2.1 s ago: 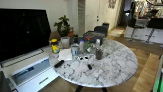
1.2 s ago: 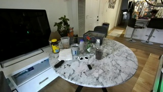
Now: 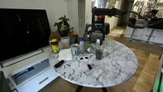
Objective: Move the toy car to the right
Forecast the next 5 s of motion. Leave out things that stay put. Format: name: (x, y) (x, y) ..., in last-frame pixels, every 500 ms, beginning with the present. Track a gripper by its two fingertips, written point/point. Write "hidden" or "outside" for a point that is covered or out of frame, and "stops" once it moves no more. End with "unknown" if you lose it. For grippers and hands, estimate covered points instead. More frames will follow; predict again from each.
small black toy car: (90, 67) (90, 67) (90, 67) (90, 67) (90, 67) (90, 67) (90, 67) (90, 67) (91, 65) (93, 61) (105, 59)
gripper: (103, 40)/(90, 41) (103, 41)/(91, 42) (101, 53)/(90, 55) (99, 58)/(89, 60) (97, 59)/(87, 60) (96, 63)/(86, 65) (94, 64)/(85, 66) (92, 66)/(86, 67) (90, 67)/(87, 67) (94, 61)/(91, 62) (106, 59)/(103, 60)

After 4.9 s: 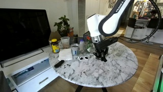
small black toy car: (104, 60) (114, 56) (115, 48) (115, 44) (113, 41) (112, 42) (110, 42) (109, 42) (107, 42) (106, 43) (106, 43)
gripper: (104, 59)/(102, 61) (114, 56)/(111, 57) (116, 48)/(114, 49) (116, 46)/(113, 46) (115, 40)/(112, 40) (113, 43)/(111, 42) (112, 43)/(109, 43) (110, 42)/(108, 42) (108, 43)/(106, 43) stops

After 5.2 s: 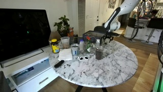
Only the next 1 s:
gripper: (109, 43)/(105, 42) (112, 41)/(107, 40) (115, 38)/(109, 38)

